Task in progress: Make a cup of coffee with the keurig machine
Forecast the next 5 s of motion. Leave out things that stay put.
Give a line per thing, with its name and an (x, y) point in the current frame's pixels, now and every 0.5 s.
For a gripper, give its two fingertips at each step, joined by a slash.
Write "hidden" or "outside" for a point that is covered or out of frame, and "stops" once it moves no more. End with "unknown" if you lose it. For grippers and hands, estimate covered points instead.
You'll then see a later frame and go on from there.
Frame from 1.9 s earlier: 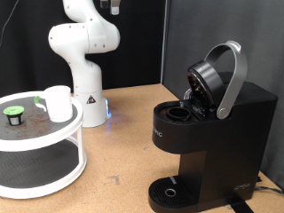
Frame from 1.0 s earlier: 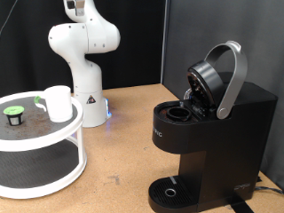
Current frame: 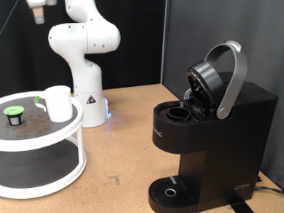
white robot gripper: (40, 23)/(42, 16) (39, 23)/(31, 16) (38, 23)/(21, 16) (35, 22)/(14, 20) (32, 41)/(8, 37) (27, 62)/(3, 55) (24, 85)/(0, 77) (25, 102)/(2, 93) (25, 111)/(3, 102) (24, 116)/(2, 106) (20, 115)/(6, 109)

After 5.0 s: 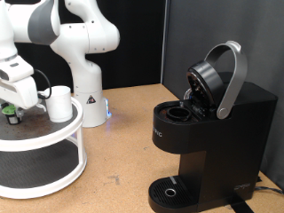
black coffee pod with green lid: (12, 114) (11, 102) (16, 92) (38, 85) (58, 80) (77, 75) (96, 69) (126, 62) (148, 47) (174, 35) (173, 52)
white robot gripper: (20, 115)/(6, 109) (17, 102)/(4, 96) (22, 91)/(9, 87) (40, 81)/(32, 82) (58, 77)/(52, 77) (76, 72)/(71, 71) (95, 68)/(91, 66) (127, 61)/(119, 59) (151, 47)/(141, 47) (180, 33)/(166, 34) (179, 51)/(166, 51)

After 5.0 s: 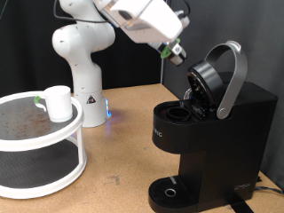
black coffee pod with green lid: (173, 52) (171, 81) (175, 93) (177, 99) (176, 104) (175, 108) (177, 110) stops
white robot gripper: (179, 51)/(166, 51) (175, 81)/(164, 79) (180, 95)/(169, 91) (183, 102)/(171, 96) (181, 107)/(170, 100) (181, 112)/(168, 104) (187, 116)/(166, 100) (190, 106)/(168, 94) (185, 100)/(163, 90) (189, 103)/(166, 92) (190, 102)/(171, 92)

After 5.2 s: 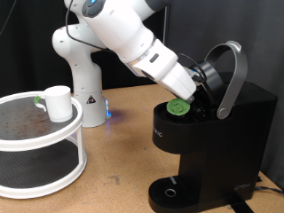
white robot gripper: (191, 101)/(173, 92) (188, 101)/(173, 91) (190, 91)/(169, 86) (180, 71)/(163, 69) (171, 51)/(156, 51) (180, 19)/(165, 26) (193, 11)/(176, 17) (229, 18)/(205, 20) (252, 23)/(231, 24) (248, 39)/(241, 38) (246, 45)/(241, 43)

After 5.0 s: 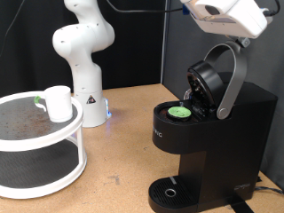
black keurig lid with silver handle: (217, 81) (212, 80) (202, 84) (196, 95) (190, 104) stops
white robot gripper: (246, 45)/(241, 43) (231, 41)/(226, 40) (209, 44)/(204, 43) (184, 71)/(179, 70) (164, 95)/(159, 93) (168, 99)/(164, 96) (183, 80)/(178, 78) (182, 67)/(177, 65) (168, 61)/(164, 59) (146, 60)/(144, 58) (122, 53)/(119, 51)

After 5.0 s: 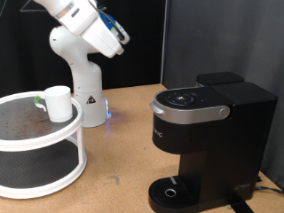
white robot gripper: (122, 53)/(119, 51) (111, 50)/(109, 48) (90, 45)/(88, 43) (71, 41)/(70, 39) (55, 38)/(53, 36) (39, 45)/(39, 41) (23, 51)/(25, 47) (21, 74)/(25, 69) (27, 91)/(33, 80) (33, 105)/(42, 89) (35, 107)/(43, 92)

